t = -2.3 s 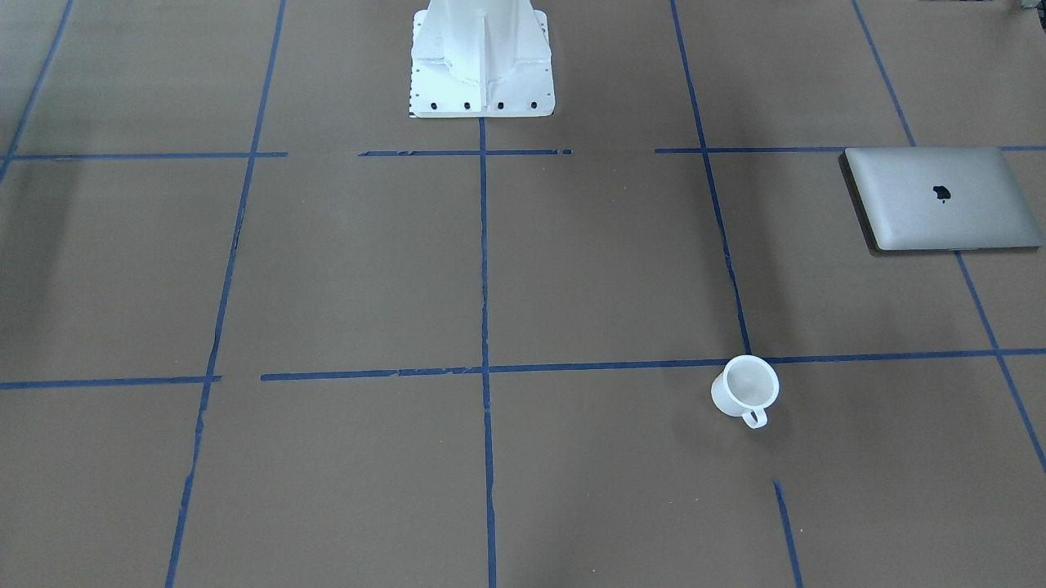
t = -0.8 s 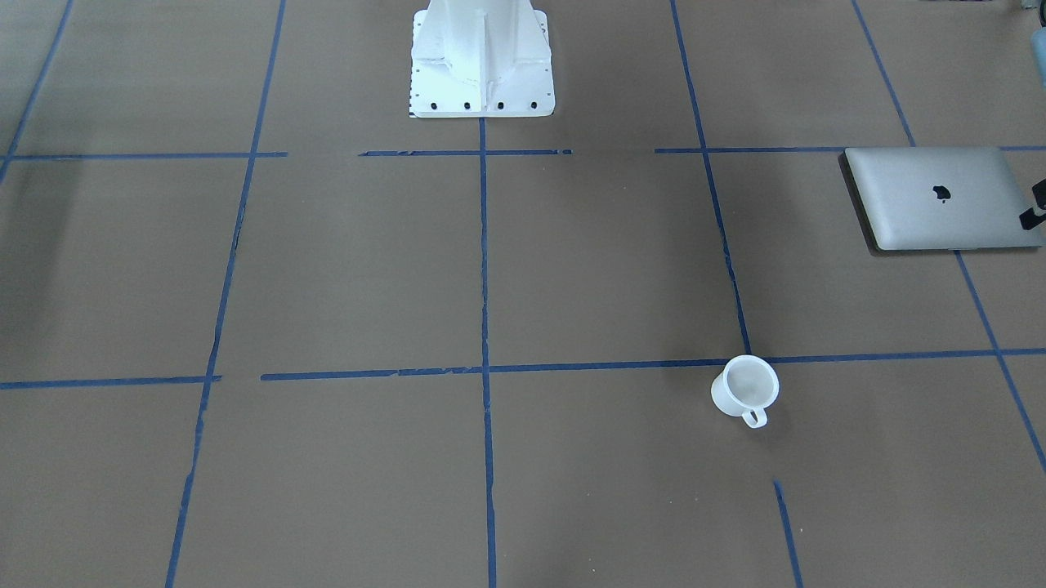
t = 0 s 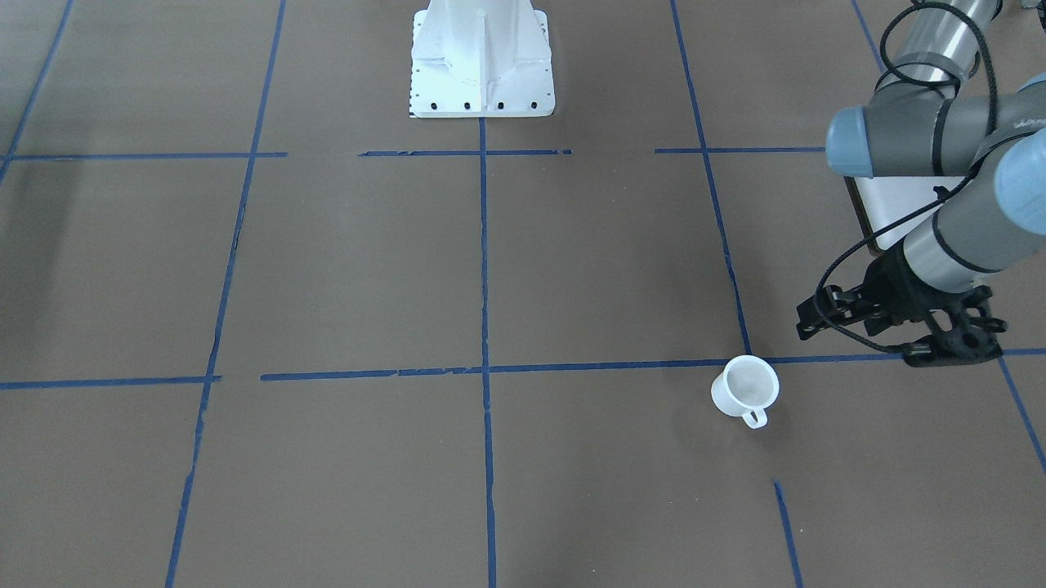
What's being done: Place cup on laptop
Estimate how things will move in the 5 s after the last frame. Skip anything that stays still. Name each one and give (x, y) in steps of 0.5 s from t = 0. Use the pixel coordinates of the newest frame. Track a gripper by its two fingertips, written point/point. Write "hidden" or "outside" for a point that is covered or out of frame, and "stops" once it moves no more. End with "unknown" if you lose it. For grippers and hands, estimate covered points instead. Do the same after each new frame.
white cup: (745, 389) (745, 389) (745, 389) (744, 387) (741, 379) (746, 374) (752, 369) (828, 327) (924, 275) (996, 229) (991, 203)
robot's left gripper: (866, 332)/(804, 334) (817, 374)/(758, 383) (786, 403)/(730, 413) (771, 411)/(719, 421) (760, 410)/(718, 418) (737, 410)/(728, 412) (749, 414)/(740, 416) (822, 418)/(812, 419) (943, 363)/(932, 363) (1002, 262)/(992, 262) (1006, 216)/(997, 217)

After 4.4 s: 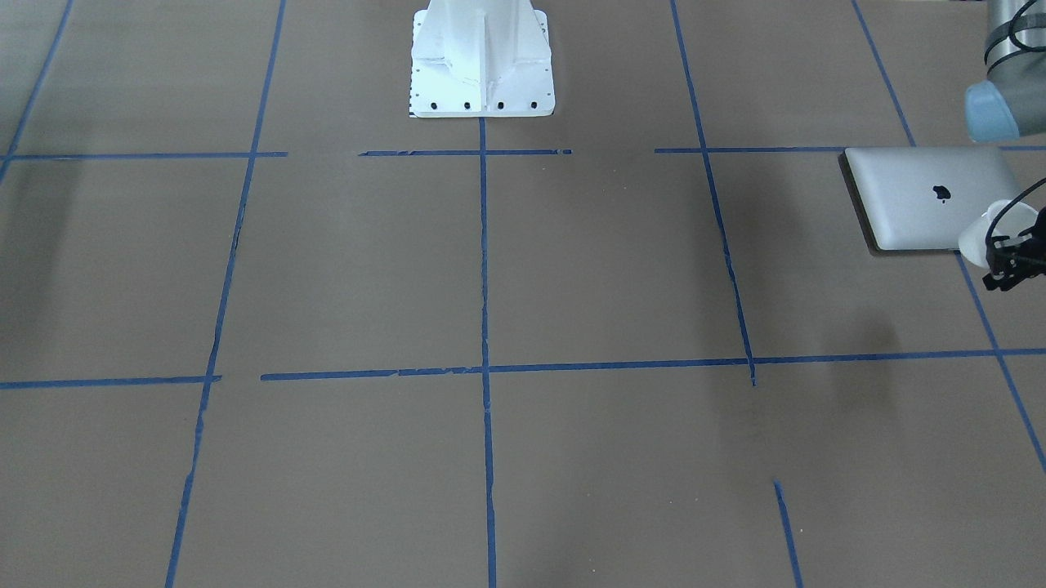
white cup: (997, 235) (992, 210) (988, 184) (979, 171) (964, 174) stops
robot's left gripper: (996, 285)/(986, 285) (1006, 222)/(997, 222) (1005, 213)/(997, 214) (971, 215)/(964, 215) (960, 216)/(952, 216) (962, 216)/(954, 216) (963, 217)/(951, 217) (972, 220)/(939, 220) (1007, 217)/(957, 210) outside/(1044, 183) outside

